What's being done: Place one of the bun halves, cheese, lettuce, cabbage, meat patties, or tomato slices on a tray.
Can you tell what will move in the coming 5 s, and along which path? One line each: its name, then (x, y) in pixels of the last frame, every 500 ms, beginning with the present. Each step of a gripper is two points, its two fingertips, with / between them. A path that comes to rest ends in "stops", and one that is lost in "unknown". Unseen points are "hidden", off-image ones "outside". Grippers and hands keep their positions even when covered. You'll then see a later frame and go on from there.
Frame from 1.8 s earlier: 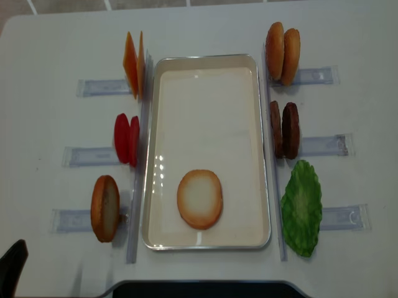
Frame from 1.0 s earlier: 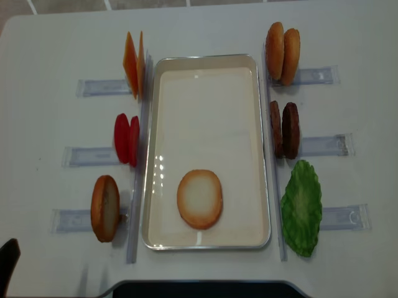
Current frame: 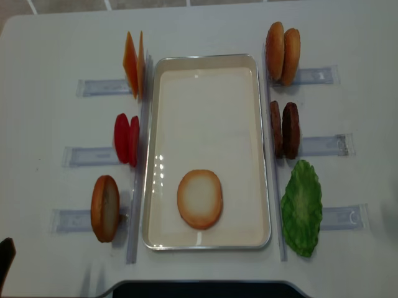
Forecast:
green lettuce leaf: (304, 206) (304, 206) (304, 206) (304, 206) (304, 206) (303, 206) (301, 203) (297, 182) (273, 163) (236, 156) (205, 132)
right gripper: outside outside (340, 160)/(369, 163) (312, 174)/(342, 175) (300, 192)/(330, 193) (304, 201)/(321, 202) (308, 199)/(314, 199) (304, 175)/(310, 176) (280, 154)/(285, 156) (242, 148)/(247, 151) (210, 134)/(213, 137)

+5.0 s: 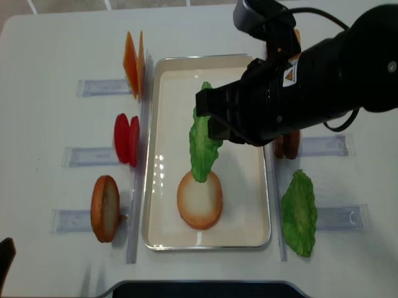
green lettuce leaf: (205, 132) (185, 162) (176, 184) (182, 194) (187, 199) (189, 197) (192, 195) (195, 196) (198, 196) (201, 197) (203, 197)
right gripper: (210, 134)/(213, 137) (189, 160)/(192, 164) (179, 179)/(182, 184) (187, 187)/(190, 191) (193, 190)/(196, 194) (196, 187)/(199, 191) (198, 186)/(206, 189) (198, 187)/(218, 188) (218, 157)/(243, 156) (239, 125)/(269, 123) outside

